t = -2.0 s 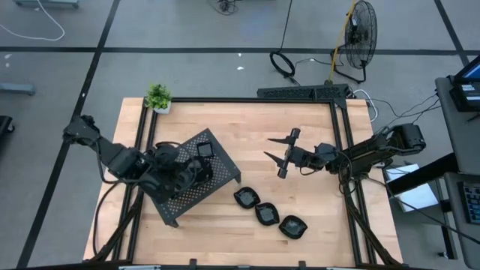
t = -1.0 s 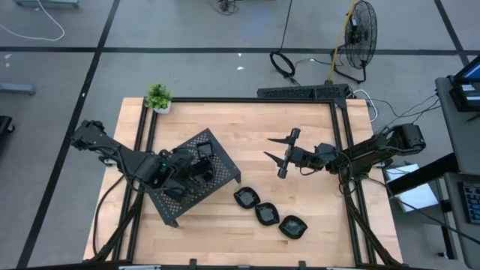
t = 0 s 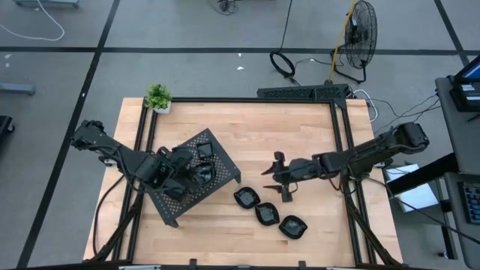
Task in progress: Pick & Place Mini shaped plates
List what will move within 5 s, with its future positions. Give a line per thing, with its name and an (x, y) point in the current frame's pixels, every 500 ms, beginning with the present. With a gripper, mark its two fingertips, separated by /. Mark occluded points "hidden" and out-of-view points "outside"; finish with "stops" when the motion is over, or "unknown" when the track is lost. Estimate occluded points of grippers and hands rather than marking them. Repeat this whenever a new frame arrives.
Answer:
black leaf-shaped mini plate: (293, 227) (293, 227) (293, 227) (292, 228) (290, 230) (277, 208) (259, 151) (247, 141) (248, 142) (248, 149) (244, 150)
robot's left gripper: (187, 161)/(194, 167) (189, 156)/(196, 162) (191, 151)/(197, 158) (191, 151)/(197, 158) (191, 151)/(197, 158) (202, 151)/(208, 159) (232, 155)/(237, 165) (237, 148)/(242, 156) (237, 147)/(241, 156) (237, 146)/(241, 154) (239, 147)/(239, 148)
robot's right gripper: (262, 185)/(261, 174) (282, 210)/(280, 200) (286, 218)/(285, 209) (289, 222)/(289, 216) (291, 221)/(291, 221) (271, 202)/(271, 202) (265, 139)/(265, 139) (253, 140)/(253, 140) (256, 138)/(256, 138) (257, 146)/(257, 146) (257, 147)/(257, 147)

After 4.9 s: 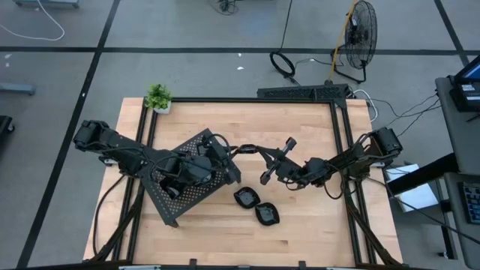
black leaf-shaped mini plate: (247, 149) (233, 154) (214, 166) (203, 174) stops
black leaf-shaped mini plate: (267, 214) (267, 214) (267, 214) (267, 214) (267, 214) (267, 214) (267, 214) (267, 209) (266, 196) (265, 173) (249, 166)
robot's left gripper: (238, 146)/(240, 150) (228, 147)/(228, 147) (197, 165)/(197, 165) (197, 163)/(198, 165) (200, 156)/(201, 160) (212, 185)/(212, 190) (203, 170)/(203, 174) (202, 171)/(202, 175) (202, 171)/(202, 175) (219, 190)/(218, 195) (232, 161)/(236, 173)
robot's right gripper: (257, 147)/(257, 147) (254, 151)/(259, 144) (252, 155)/(258, 145) (252, 155)/(258, 146) (251, 157)/(257, 147) (257, 189)/(259, 178) (265, 211)/(267, 201) (266, 209)/(268, 203) (268, 209)/(268, 209) (274, 169)/(274, 169) (255, 159)/(255, 159)

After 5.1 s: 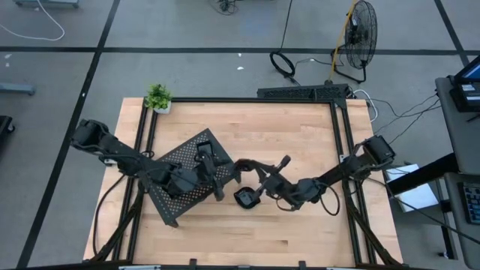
black leaf-shaped mini plate: (245, 165) (242, 168) (229, 167) (215, 171) (202, 175) stops
black leaf-shaped mini plate: (247, 197) (247, 197) (247, 197) (247, 197) (247, 197) (247, 197) (247, 197) (247, 194) (247, 189) (247, 184) (245, 175)
robot's left gripper: (232, 161)/(237, 174) (234, 165)/(235, 169) (227, 161)/(227, 161) (194, 163)/(194, 163) (195, 167)/(195, 169) (195, 171)/(196, 175) (195, 163)/(196, 166) (194, 154)/(196, 158) (195, 156)/(197, 160) (196, 157)/(197, 161) (221, 162)/(224, 169)
robot's right gripper: (253, 160)/(253, 160) (250, 164)/(250, 163) (246, 177)/(253, 167) (246, 180)/(253, 169) (246, 181)/(252, 170) (246, 184)/(252, 174) (245, 193)/(249, 181) (251, 195)/(254, 186) (252, 194)/(253, 189) (250, 189)/(250, 189) (255, 160)/(255, 160)

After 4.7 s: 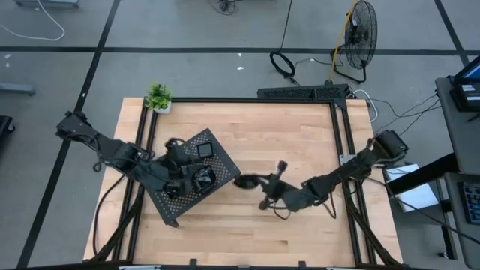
black leaf-shaped mini plate: (247, 181) (244, 171) (241, 161) (239, 162) (209, 175) (203, 179) stops
robot's left gripper: (202, 161)/(203, 165) (228, 158)/(233, 168) (231, 149)/(239, 160) (233, 155)/(233, 156) (209, 161)/(209, 161) (199, 170)/(199, 170) (200, 162)/(200, 168) (201, 170)/(200, 178) (224, 192)/(223, 199) (213, 184)/(214, 190) (202, 191)/(202, 197)
robot's right gripper: (252, 175)/(252, 175) (255, 154)/(255, 154) (254, 154)/(254, 154) (250, 165)/(254, 160) (250, 174)/(258, 162) stops

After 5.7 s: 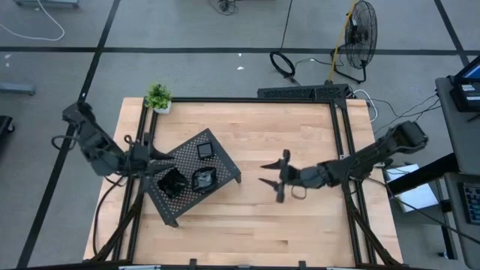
robot's left gripper: (176, 159)/(176, 166) (168, 174)/(165, 180) (163, 170)/(161, 176) (167, 155)/(166, 160) stops
robot's right gripper: (258, 178)/(260, 168) (290, 169)/(291, 161) (296, 182)/(294, 174) stops

